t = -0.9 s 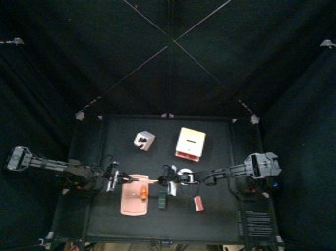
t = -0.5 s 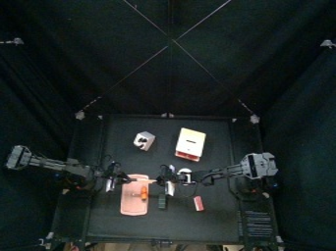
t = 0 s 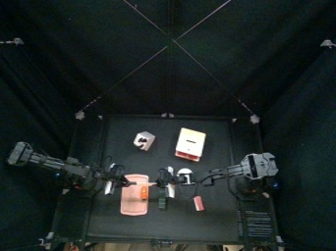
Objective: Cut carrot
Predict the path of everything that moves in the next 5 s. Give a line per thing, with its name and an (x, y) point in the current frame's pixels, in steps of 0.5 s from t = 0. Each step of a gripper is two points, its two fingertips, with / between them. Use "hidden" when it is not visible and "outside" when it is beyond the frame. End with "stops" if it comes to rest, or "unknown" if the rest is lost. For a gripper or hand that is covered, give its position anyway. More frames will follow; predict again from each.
robot's left gripper: (130, 183)/(128, 189) (128, 181)/(127, 186) (127, 180)/(127, 185) (126, 184)/(126, 189) (127, 183)/(126, 188) (126, 183)/(126, 188) (126, 183)/(126, 188) (126, 184)/(126, 189) (125, 185)/(125, 189) (126, 187)/(126, 192) (125, 192)/(125, 196)
robot's right gripper: (154, 185)/(154, 184) (153, 181)/(153, 180) (153, 180)/(153, 178) (153, 179)/(153, 177) (153, 181)/(153, 179) (152, 181)/(153, 179) (153, 179)/(153, 178) (152, 182)/(152, 180) (153, 182)/(153, 180) (153, 186)/(153, 184) (152, 190)/(152, 188)

